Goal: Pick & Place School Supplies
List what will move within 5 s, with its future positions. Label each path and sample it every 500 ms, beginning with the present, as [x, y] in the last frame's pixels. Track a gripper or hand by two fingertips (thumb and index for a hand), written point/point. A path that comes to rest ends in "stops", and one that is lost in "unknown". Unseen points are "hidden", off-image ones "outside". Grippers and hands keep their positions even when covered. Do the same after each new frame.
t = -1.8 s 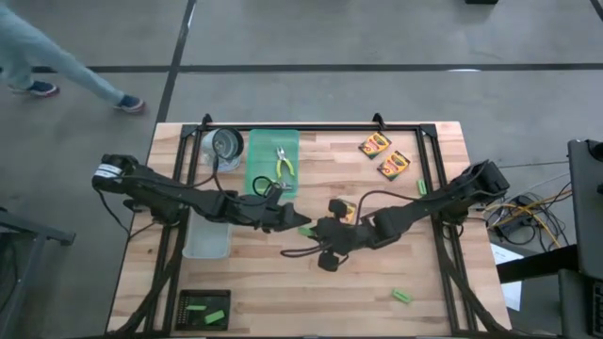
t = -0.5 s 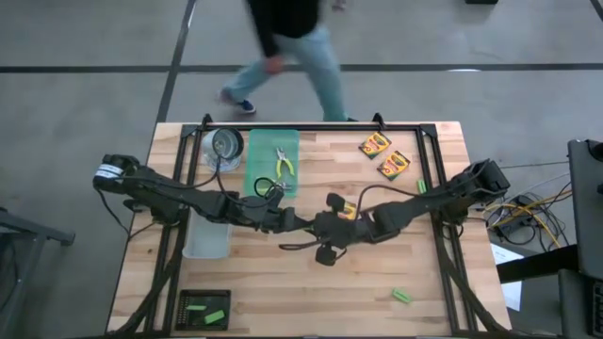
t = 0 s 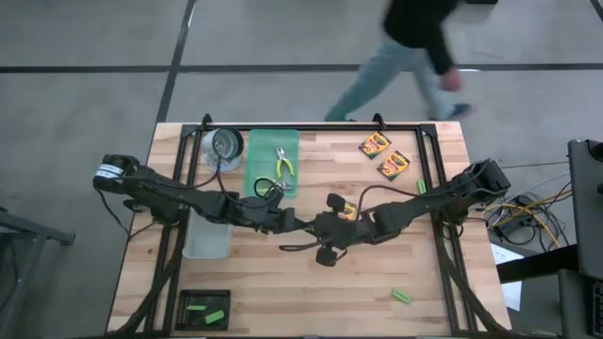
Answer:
green eraser: [307, 228] [307, 228] [307, 228] [307, 228] [286, 223] [249, 259] [214, 296] hidden hidden hidden hidden
human hand: [459, 82]/[455, 90] [530, 99]/[526, 106] [552, 139]/[552, 148] outside outside outside outside outside outside outside outside
robot's left gripper: [305, 225]/[308, 225] [305, 226]/[307, 226] [305, 226]/[307, 226] [305, 226]/[307, 226] [285, 221]/[287, 221] [248, 255]/[249, 257] [212, 294]/[213, 297] [210, 302]/[212, 304] [207, 303]/[209, 306] [207, 302]/[211, 307] [210, 309]/[216, 316]
robot's right gripper: [306, 229]/[307, 224] [306, 229]/[307, 224] [306, 231]/[307, 223] [305, 235]/[308, 220] [306, 236]/[310, 221] [312, 236]/[316, 220] stops

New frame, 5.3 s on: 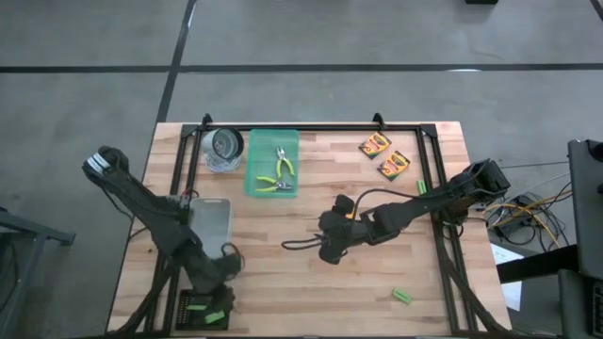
robot's left gripper: [229, 302]/[233, 309] [245, 201]/[249, 207] [247, 194]/[253, 201] [253, 196]/[261, 204] [255, 190]/[263, 197] [256, 187]/[264, 193] [256, 182]/[264, 188] stops
robot's right gripper: [314, 234]/[319, 219] [313, 235]/[318, 219] [331, 248]/[333, 232] [362, 252]/[368, 236] [388, 279]/[396, 266] [401, 299]/[407, 285] [403, 303]/[407, 290] [403, 303]/[406, 290] [406, 305]/[408, 291] [410, 301]/[411, 292] [409, 300]/[410, 294]

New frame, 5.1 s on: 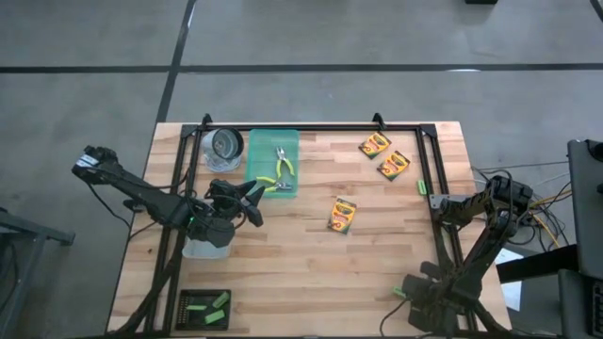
green eraser: [401, 293] [401, 291] [401, 291] [400, 291] [400, 290] [400, 290] [400, 289] [400, 289] [399, 287] [389, 275] [359, 257]
robot's left gripper: [257, 181]/[265, 186] [258, 182]/[266, 188] [258, 182]/[266, 188] [258, 182]/[266, 188] [258, 182]/[266, 187] [258, 182]/[266, 187] [258, 182]/[266, 188] [258, 182]/[266, 188] [258, 183]/[266, 187] [273, 210]/[279, 212] [277, 215]/[283, 215]
robot's right gripper: [409, 299]/[410, 295] [409, 299]/[410, 297] [408, 300]/[410, 297] [407, 304]/[411, 296] [405, 306]/[412, 297] [398, 299]/[405, 289] [402, 299]/[407, 288] [404, 294]/[406, 290] [400, 290]/[402, 287] [390, 280]/[392, 277] [361, 262]/[362, 258]

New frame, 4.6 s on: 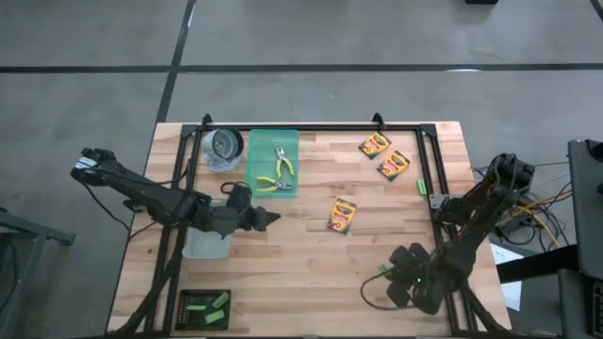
green eraser: [386, 272] [352, 253] [339, 267] [323, 273] [319, 269] [313, 254] stops
robot's left gripper: [275, 214]/[280, 215] [279, 216]/[285, 217] [309, 231]/[307, 244] [313, 234]/[311, 247] [311, 245]/[307, 259] [312, 243]/[308, 256] [313, 241]/[308, 255] [313, 240]/[309, 254] [312, 243]/[309, 251] stops
robot's right gripper: [387, 277]/[389, 274] [353, 258]/[353, 254] [340, 272]/[338, 267] [327, 280]/[325, 276] [323, 275]/[321, 272] [316, 260]/[314, 257] stops

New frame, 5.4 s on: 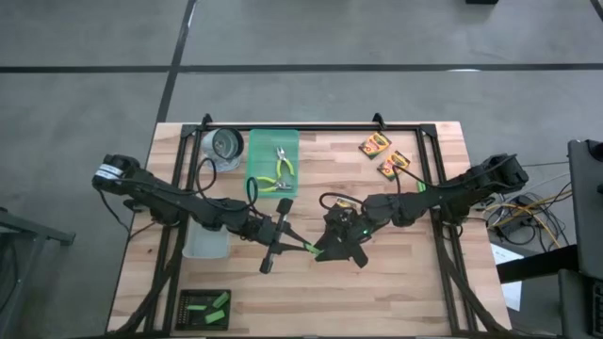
green eraser: [314, 250] [314, 249] [315, 248] [315, 248] [312, 248] [309, 248] [288, 255] [241, 274] [208, 292] [208, 300] [204, 304]
robot's left gripper: [311, 244]/[310, 248] [311, 244]/[310, 248] [312, 243]/[310, 247] [311, 243]/[310, 247] [311, 244]/[310, 248] [310, 243]/[309, 247] [293, 248]/[292, 251] [231, 266]/[233, 269] [200, 287]/[202, 289] [207, 294]/[210, 296] [207, 295]/[210, 298]
robot's right gripper: [317, 261]/[312, 253] [317, 261]/[312, 253] [319, 264]/[314, 256] [326, 278]/[321, 269] [339, 276]/[332, 266] [361, 244]/[357, 235] [373, 229]/[370, 221] stops

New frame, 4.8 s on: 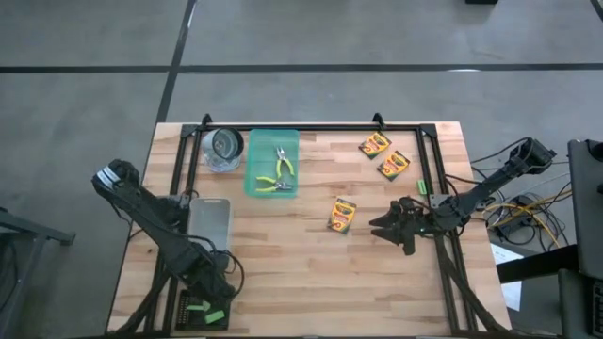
robot's left gripper: [207, 295]/[209, 298] [202, 299]/[206, 301] [198, 300]/[206, 304] [207, 311]/[216, 318] [267, 292]/[270, 301] [306, 208]/[312, 217] [310, 168]/[316, 174] [311, 131]/[314, 138] stops
robot's right gripper: [371, 232]/[369, 224] [370, 233]/[369, 225] [370, 233]/[369, 225] [370, 233]/[369, 225] [370, 231]/[369, 225] [370, 222]/[368, 217] [397, 186]/[406, 184] [404, 180]/[417, 180] [408, 184]/[419, 183] [409, 186]/[419, 186] [415, 187]/[425, 187]

